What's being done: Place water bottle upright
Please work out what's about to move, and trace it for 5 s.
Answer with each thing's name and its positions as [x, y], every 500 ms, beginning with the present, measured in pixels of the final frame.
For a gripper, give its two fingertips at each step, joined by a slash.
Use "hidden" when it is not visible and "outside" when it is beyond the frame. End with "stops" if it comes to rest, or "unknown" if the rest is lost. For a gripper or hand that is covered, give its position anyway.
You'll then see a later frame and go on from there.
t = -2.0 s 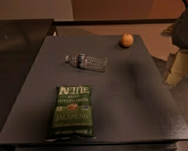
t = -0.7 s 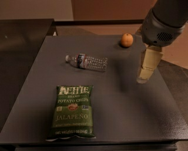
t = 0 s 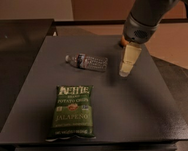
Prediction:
clear plastic water bottle: [88, 63] [88, 63] [88, 63] [88, 63] [88, 63] [88, 63] [88, 63] [88, 63] [87, 62] [86, 59] [82, 51]
robot gripper with beige fingers: [124, 75]/[125, 34] [111, 71]/[114, 34] [99, 68]/[103, 35] [90, 68]/[96, 37] [84, 70]/[90, 42] [81, 74]/[87, 48] [78, 77]/[85, 52] [78, 76]/[85, 53] [79, 72]/[85, 55] [79, 66]/[83, 55] [75, 58]/[79, 47]

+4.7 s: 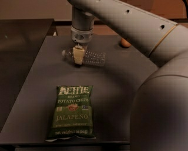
clear plastic water bottle: [85, 57] [81, 48] [78, 40] [78, 35] [79, 33] [82, 34] [83, 36] [82, 37] [81, 40] [80, 42] [81, 44]
robot gripper with beige fingers: [78, 64]/[82, 53] [74, 55]/[78, 44] [71, 46]/[75, 35] [70, 40]/[75, 28] [71, 39]/[77, 26] [74, 38]/[80, 27] [75, 39]/[81, 28] [74, 41]/[80, 31] [73, 43]/[79, 33] [72, 45]/[78, 35] [74, 47]/[79, 37]

